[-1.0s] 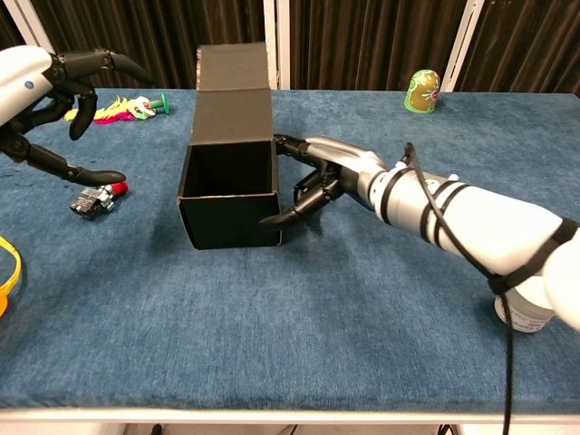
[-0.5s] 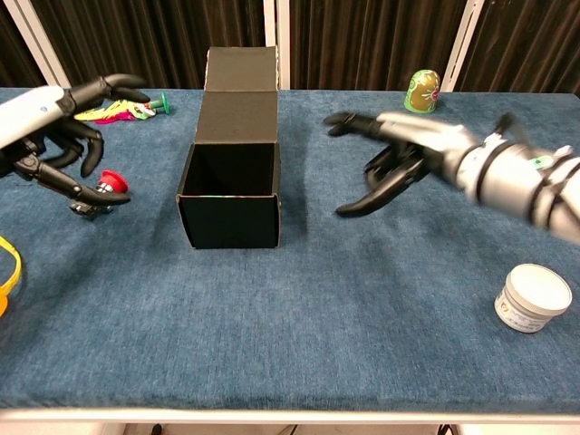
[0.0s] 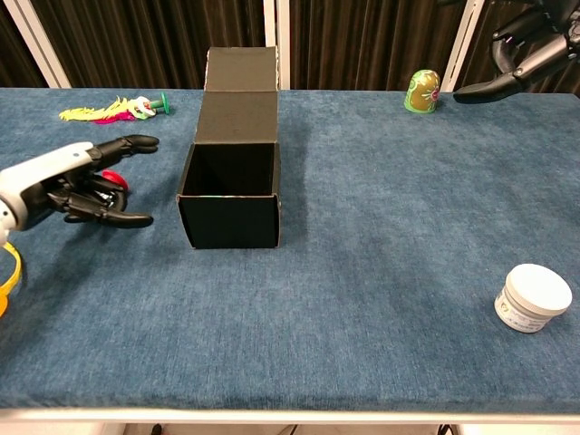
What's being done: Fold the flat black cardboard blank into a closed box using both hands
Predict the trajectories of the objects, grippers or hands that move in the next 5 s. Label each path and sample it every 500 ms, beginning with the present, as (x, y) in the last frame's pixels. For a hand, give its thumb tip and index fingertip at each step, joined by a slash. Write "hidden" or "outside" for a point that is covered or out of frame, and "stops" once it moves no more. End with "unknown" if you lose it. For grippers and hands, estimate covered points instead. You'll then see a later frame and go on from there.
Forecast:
black cardboard box: (232, 163) (232, 163) (238, 156) (253, 135) (273, 125) (264, 150) (238, 168) (220, 172) (230, 178) (230, 181) (223, 174)
left robot hand: (151, 220)/(159, 141) (186, 223)/(185, 145) (215, 217)/(205, 141) (233, 195)/(217, 116) (246, 192)/(233, 101) (239, 199)/(227, 115) (221, 193)/(211, 122) (207, 188)/(201, 123) (171, 216)/(176, 138) (124, 211)/(134, 128) (119, 196)/(129, 115)
right robot hand: (454, 95)/(439, 2) (466, 103)/(454, 14) (456, 117)/(450, 33) (394, 131)/(401, 55) outside (233, 134)/(208, 42) (241, 137)/(215, 47) (252, 143)/(224, 57) (245, 161)/(208, 78) (246, 170)/(218, 117) (249, 176)/(235, 144)

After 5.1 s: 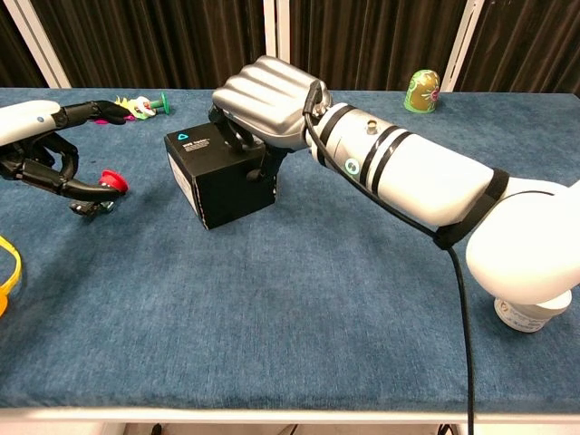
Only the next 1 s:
left robot hand: (121, 193)/(130, 112) (79, 179)/(83, 89) outside
right robot hand: (249, 177)/(238, 149) (266, 148)/(237, 107) outside

